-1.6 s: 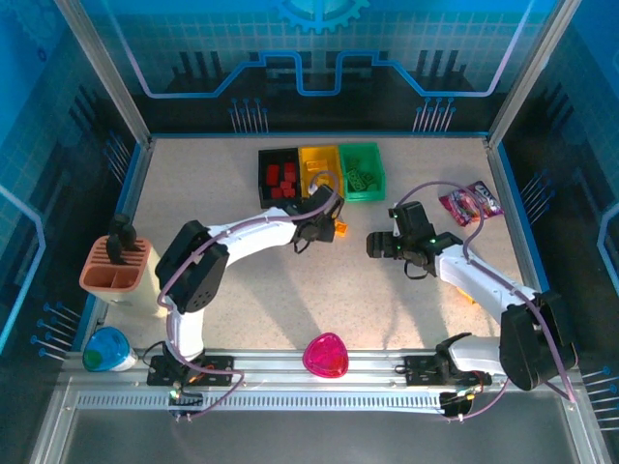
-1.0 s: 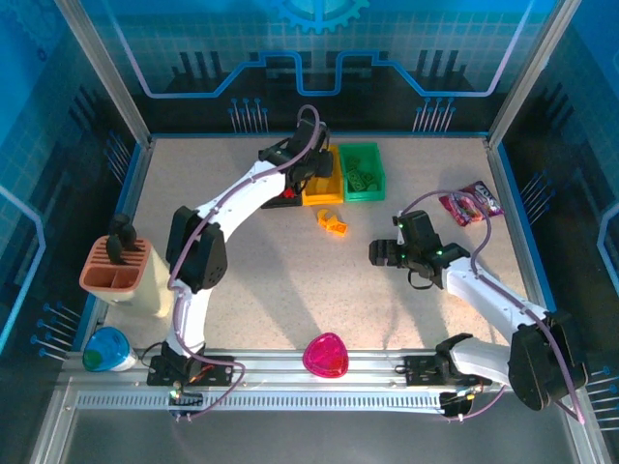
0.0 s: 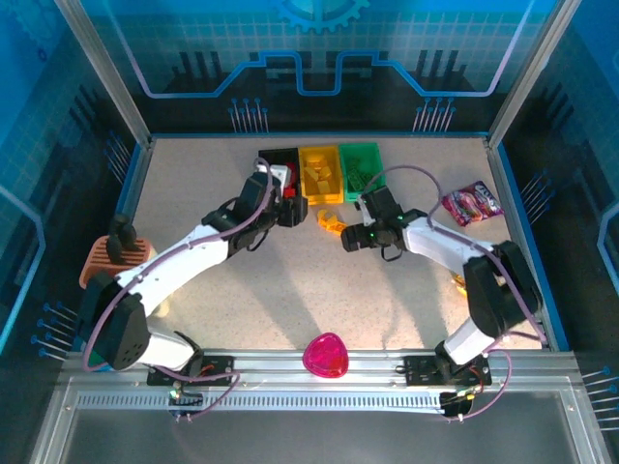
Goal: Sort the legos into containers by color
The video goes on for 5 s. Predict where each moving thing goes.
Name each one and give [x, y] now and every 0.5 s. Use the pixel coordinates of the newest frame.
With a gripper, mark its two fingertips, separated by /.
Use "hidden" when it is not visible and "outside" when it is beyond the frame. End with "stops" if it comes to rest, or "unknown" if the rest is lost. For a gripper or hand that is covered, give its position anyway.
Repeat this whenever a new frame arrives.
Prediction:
robot's left gripper: [279, 200]/[302, 203] [258, 233]/[280, 234] [249, 245]/[270, 245] [246, 249]/[267, 249] [244, 252]/[265, 253] [243, 259]/[262, 258] stops
robot's right gripper: [349, 240]/[375, 234] [337, 227]/[359, 219] [332, 234]/[350, 225] [337, 233]/[348, 227] [335, 222]/[345, 216] [325, 175]/[337, 171] [308, 176]/[327, 170] [316, 196]/[337, 190] [322, 217]/[341, 209] [321, 229]/[340, 220] [322, 227]/[332, 222]

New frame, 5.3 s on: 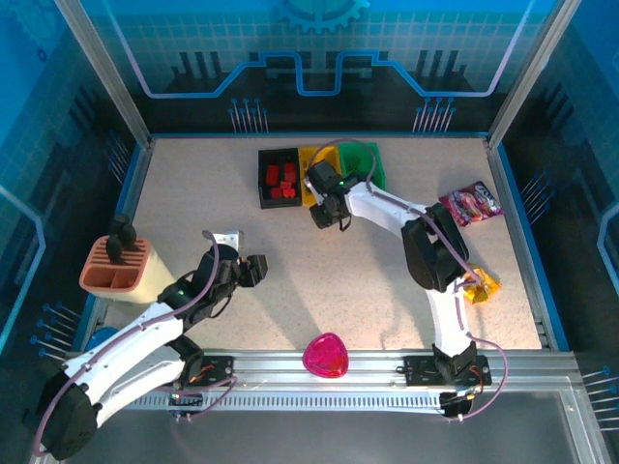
robot's left gripper: [242, 259]/[262, 259] [242, 257]/[261, 257] [241, 257]/[261, 257] [241, 256]/[260, 256] [241, 255]/[260, 256] [234, 251]/[264, 252] [230, 237]/[265, 239] [223, 224]/[260, 228] [209, 227]/[246, 232] [196, 240]/[233, 243] [179, 252]/[217, 248]
robot's right gripper: [322, 220]/[332, 214] [318, 185]/[329, 179] [320, 160]/[331, 156] [321, 165]/[332, 161] [312, 172]/[337, 163] [319, 159]/[347, 149] [336, 175]/[370, 160] [371, 200]/[407, 187] [402, 239]/[437, 232] [418, 251]/[457, 250] [419, 255]/[458, 255]

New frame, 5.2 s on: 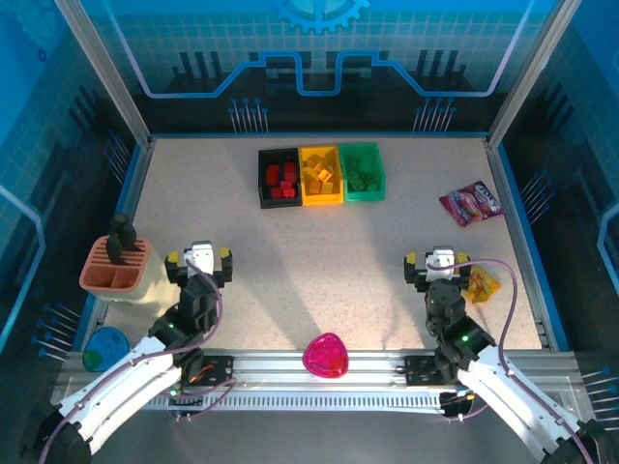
robot's left gripper: [179, 252]/[218, 249] [176, 250]/[214, 245] [176, 246]/[214, 241] [180, 243]/[217, 238] [183, 239]/[219, 234] [188, 229]/[224, 224] [198, 224]/[234, 223] [216, 221]/[250, 228] [198, 218]/[232, 219] [201, 214]/[233, 214] [205, 216]/[236, 217]
robot's right gripper: [416, 253]/[455, 253] [422, 241]/[461, 245] [419, 238]/[456, 241] [412, 236]/[449, 237] [414, 231]/[450, 233] [426, 226]/[462, 233] [397, 226]/[432, 221] [397, 224]/[431, 218] [406, 211]/[440, 209] [407, 215]/[440, 213] [398, 217]/[430, 211]

